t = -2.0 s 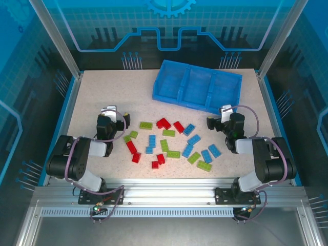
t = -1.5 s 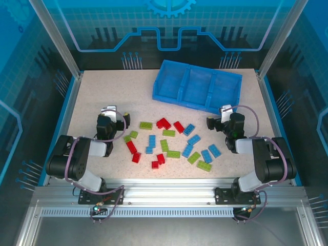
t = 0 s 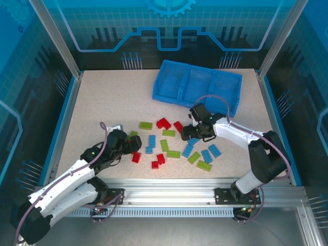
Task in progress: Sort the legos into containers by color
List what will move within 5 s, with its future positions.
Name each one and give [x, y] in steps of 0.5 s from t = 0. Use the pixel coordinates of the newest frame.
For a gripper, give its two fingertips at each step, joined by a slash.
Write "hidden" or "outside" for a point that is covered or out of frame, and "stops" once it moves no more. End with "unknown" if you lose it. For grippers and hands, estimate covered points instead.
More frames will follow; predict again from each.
long blue brick: [189, 130] [189, 130] [190, 131] [191, 132] [192, 133] [192, 133] [191, 133] [191, 134] [193, 134] [196, 123] [204, 115]
robot's right gripper: [185, 136]/[199, 134] [185, 128]/[199, 131] [185, 125]/[196, 128] [189, 127]/[197, 129] [191, 126]/[199, 128] [190, 126]/[200, 130] [187, 128]/[198, 131] [188, 131]/[196, 133] [190, 129]/[195, 131] [193, 119]/[198, 120] [219, 93]/[224, 95]

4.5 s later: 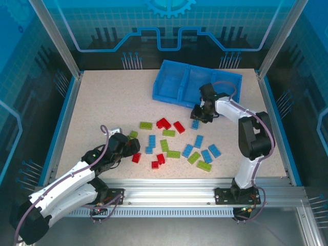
blue three-compartment tray: [197, 87] [197, 87] [196, 88] [196, 88] [193, 90] [190, 92] [187, 94] stops
long blue brick: [196, 123] [204, 115] [213, 108] [222, 100] [220, 100] [218, 100] [216, 101] stops
long blue brick: [199, 141] [199, 141] [199, 141] [199, 141] [199, 141] [199, 141] [199, 141] [199, 142] [199, 141] [200, 136] [203, 129]
robot's left gripper: [118, 147]/[135, 143] [118, 148]/[136, 143] [121, 140]/[139, 136] [125, 131]/[143, 127] [121, 129]/[139, 125] [121, 128]/[139, 124] [121, 128]/[139, 124] [121, 129]/[140, 125] stops
robot's right gripper: [193, 118]/[198, 120] [219, 93]/[224, 95] [217, 97]/[223, 99] [210, 93]/[223, 97] [200, 91]/[211, 94] [205, 97]/[209, 97] [196, 102]/[204, 103] [196, 113]/[209, 116] [192, 139]/[205, 142] [196, 143]/[202, 143] [206, 110]/[212, 111]

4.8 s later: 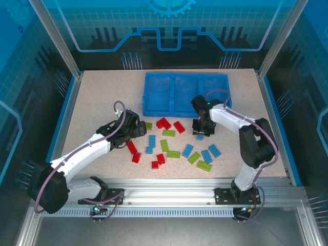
long blue brick: [201, 134] [206, 121] [211, 109] stops
long blue brick: [207, 156] [207, 156] [207, 156] [207, 156] [207, 157] [207, 155] [205, 146] [205, 143] stops
robot's right gripper: [197, 134]/[202, 135] [212, 100]/[217, 101] [208, 108]/[222, 110] [206, 148]/[221, 149] [209, 153]/[223, 156] [209, 153]/[222, 156] [208, 143]/[220, 147] [209, 141]/[221, 145] [209, 147]/[222, 150] stops

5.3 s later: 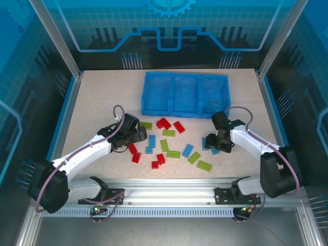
long blue brick: [214, 148] [214, 148] [214, 148] [215, 147] [215, 147] [216, 147] hidden hidden hidden [211, 101] [210, 103]
small red brick: [136, 157] hidden hidden hidden hidden hidden [151, 101] [164, 97] [158, 95] stops
robot's left gripper: [124, 138]/[142, 133] [127, 153]/[143, 150] [131, 156]/[145, 155] [135, 156]/[143, 155] [137, 149]/[143, 148] [138, 120]/[144, 118] [149, 98]/[154, 97] [151, 100]/[161, 97] [139, 113]/[155, 107] [124, 139]/[141, 133] [124, 149]/[140, 141]
robot's right gripper: [209, 146]/[221, 149] [209, 144]/[221, 147] [211, 140]/[225, 145] [211, 150]/[225, 155] [212, 154]/[224, 158] [213, 150]/[222, 151] [215, 146]/[221, 147] [215, 119]/[220, 120] [213, 102]/[218, 103] [208, 104]/[214, 104] [202, 106]/[215, 108]

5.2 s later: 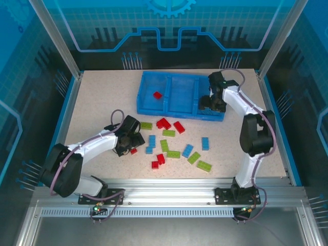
long blue brick: [206, 143] [206, 143] [206, 143] [206, 143] [206, 143] hidden hidden hidden [208, 104] stops
long red brick: [132, 147] [131, 148] [135, 132] hidden [153, 102] [153, 104] stops
robot's left gripper: [125, 150]/[139, 143] [126, 152]/[135, 147] [133, 134]/[139, 131] [143, 97]/[150, 95] [144, 96]/[155, 92] [140, 105]/[155, 99] [130, 127]/[146, 121] [133, 140]/[150, 135] [135, 148]/[150, 143] [140, 146]/[156, 143] [147, 140]/[159, 138]
robot's right gripper: [202, 108]/[216, 110] [207, 118]/[221, 121] [204, 143]/[220, 145] [199, 146]/[214, 148] [200, 148]/[214, 150] [204, 146]/[209, 146] [206, 116]/[211, 117] [207, 109]/[212, 110] [203, 108]/[215, 109] [204, 110]/[217, 113] [206, 112]/[220, 115]

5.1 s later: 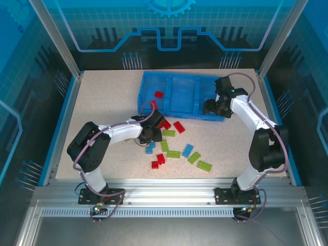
long blue brick: [152, 141] [168, 118] [184, 94] [201, 97] [209, 101] [211, 103] stops
robot's left gripper: [147, 140]/[157, 138] [153, 134]/[159, 133] [183, 91]/[188, 90] [201, 95]/[206, 95] [201, 99]/[210, 98] [197, 97]/[212, 95] [172, 107]/[188, 104] [165, 109]/[180, 106] stops
robot's right gripper: [207, 111]/[221, 114] [210, 118]/[224, 121] [211, 133]/[224, 137] [206, 144]/[219, 147] [203, 155]/[217, 161] [201, 162]/[216, 164] [198, 166]/[217, 172] [197, 164]/[214, 170] [197, 165]/[213, 171] [199, 169]/[216, 176] [201, 169]/[212, 175]

